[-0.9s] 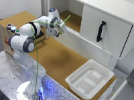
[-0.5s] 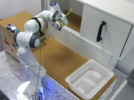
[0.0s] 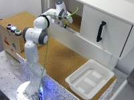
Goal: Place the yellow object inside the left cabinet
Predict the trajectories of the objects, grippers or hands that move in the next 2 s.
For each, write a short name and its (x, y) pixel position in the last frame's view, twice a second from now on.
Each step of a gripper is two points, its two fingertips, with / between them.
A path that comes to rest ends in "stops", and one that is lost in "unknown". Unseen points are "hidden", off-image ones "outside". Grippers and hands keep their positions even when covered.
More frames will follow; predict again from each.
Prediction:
small yellow object: (66, 22) (68, 22) (69, 23) stops
gripper: (68, 22)/(66, 21) (69, 22)/(67, 21) (70, 21)/(67, 20) (70, 22)/(66, 19) (69, 23)/(65, 20)

